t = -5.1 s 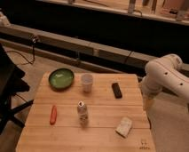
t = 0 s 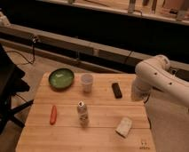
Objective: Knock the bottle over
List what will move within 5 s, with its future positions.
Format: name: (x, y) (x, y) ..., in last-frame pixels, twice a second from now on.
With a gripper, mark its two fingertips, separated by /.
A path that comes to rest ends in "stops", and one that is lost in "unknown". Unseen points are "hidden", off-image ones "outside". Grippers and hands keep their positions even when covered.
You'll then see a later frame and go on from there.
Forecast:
robot's right gripper: (134, 103)/(133, 97) (132, 103)/(130, 98) (131, 104)/(129, 98) (129, 104)/(127, 99) (128, 105)/(127, 99) (127, 105)/(125, 100) (127, 105)/(125, 100) (126, 106)/(124, 100) (124, 107)/(122, 102) (108, 108)/(105, 103) (100, 110)/(97, 105)

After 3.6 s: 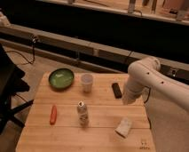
small white bottle: (83, 114) (83, 114) (83, 114) (83, 113) (82, 113) (81, 113) (81, 112) (80, 112) (79, 111) (79, 111) (78, 111)
robot's right gripper: (126, 106)/(124, 100) (122, 107)/(119, 102) (107, 108)/(103, 103) (99, 110)/(95, 106) (94, 112)/(90, 107) (92, 110)/(88, 106) (90, 108)/(87, 104) (88, 108)/(85, 103) (87, 106)/(83, 102) (86, 104)/(82, 100) (84, 103)/(80, 100)

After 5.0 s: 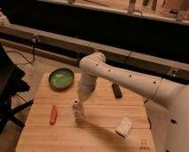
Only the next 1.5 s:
small white bottle: (78, 111) (78, 110) (78, 110) (75, 114)
robot's right gripper: (84, 103)/(80, 100) (83, 102)/(79, 98) (82, 102)/(78, 98) (82, 113)/(78, 109)

